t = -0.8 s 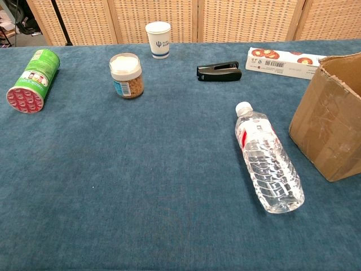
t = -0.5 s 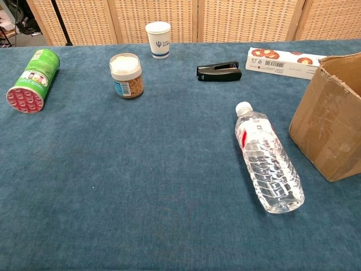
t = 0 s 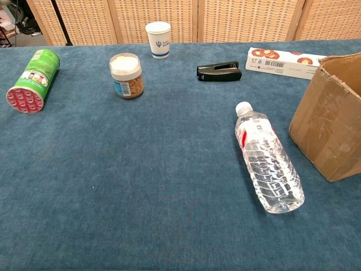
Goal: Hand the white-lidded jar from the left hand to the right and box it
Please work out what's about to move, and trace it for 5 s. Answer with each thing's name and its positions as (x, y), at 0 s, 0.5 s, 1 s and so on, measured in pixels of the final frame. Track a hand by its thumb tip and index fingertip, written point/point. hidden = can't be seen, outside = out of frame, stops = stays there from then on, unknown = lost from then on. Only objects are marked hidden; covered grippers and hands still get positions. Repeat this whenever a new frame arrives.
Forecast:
white-lidded jar: (127, 76) (127, 76) (125, 75) (129, 75) (162, 128) (182, 153) (178, 152) stops
left robot hand: outside (96, 77)/(127, 29) (112, 85)/(135, 51) (128, 94)/(147, 68) (154, 152)/(187, 124) (163, 168)/(230, 116) (105, 97)/(156, 23) outside outside outside outside
right robot hand: outside outside outside outside outside outside outside outside outside (302, 112)/(228, 31) (229, 168)/(161, 104)

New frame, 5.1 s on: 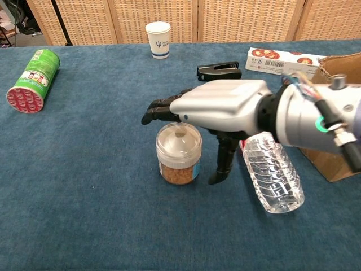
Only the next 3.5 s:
white-lidded jar: (179, 153) (177, 151) (174, 100) (295, 3) hidden (360, 91) (360, 95) (360, 96)
right robot hand: (211, 182)/(144, 122) (192, 169)/(148, 129) (188, 120)/(153, 81) outside outside outside outside outside

